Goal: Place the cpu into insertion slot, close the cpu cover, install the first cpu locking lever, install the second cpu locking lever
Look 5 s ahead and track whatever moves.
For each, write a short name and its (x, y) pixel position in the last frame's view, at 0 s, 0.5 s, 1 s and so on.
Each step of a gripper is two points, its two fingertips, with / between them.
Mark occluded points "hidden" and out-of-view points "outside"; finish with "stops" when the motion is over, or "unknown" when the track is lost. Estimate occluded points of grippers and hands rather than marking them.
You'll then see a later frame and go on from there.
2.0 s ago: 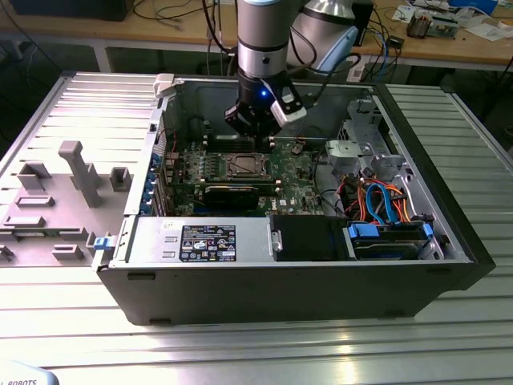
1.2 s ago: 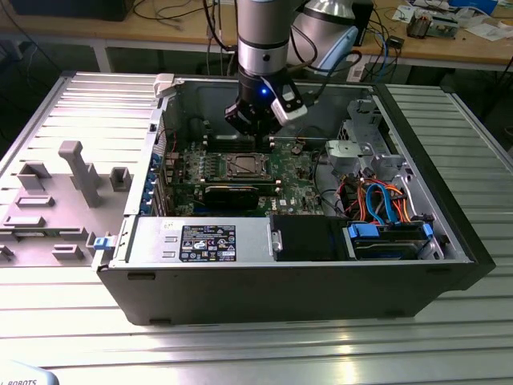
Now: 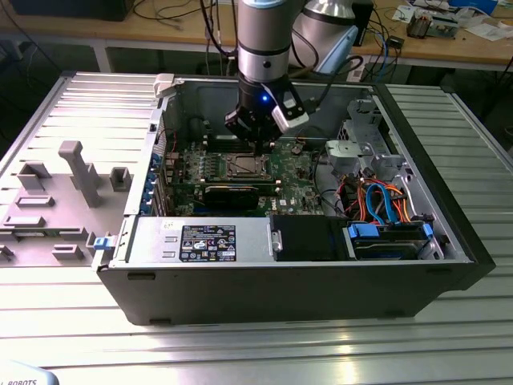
gripper: (258, 154)/(258, 154) (259, 151)/(258, 151) (259, 152)/(259, 152) (259, 154)/(259, 154) (259, 154)/(259, 154) (259, 154)/(259, 154) (259, 154)/(259, 154) (259, 154)/(259, 154) (256, 156)/(256, 156) (255, 163)/(254, 163) (248, 166)/(248, 166)

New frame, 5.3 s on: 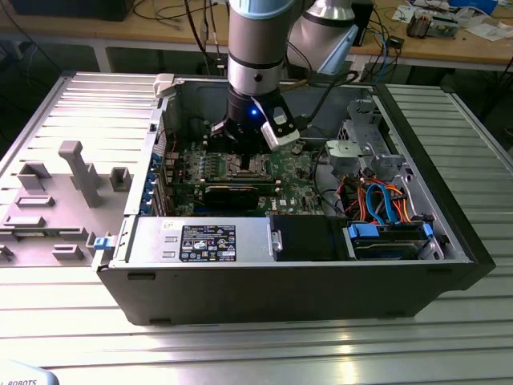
gripper: (244, 167)/(244, 167) (242, 168)/(241, 168) (240, 171)/(240, 171) (236, 170)/(235, 170) (234, 173)/(234, 173) stops

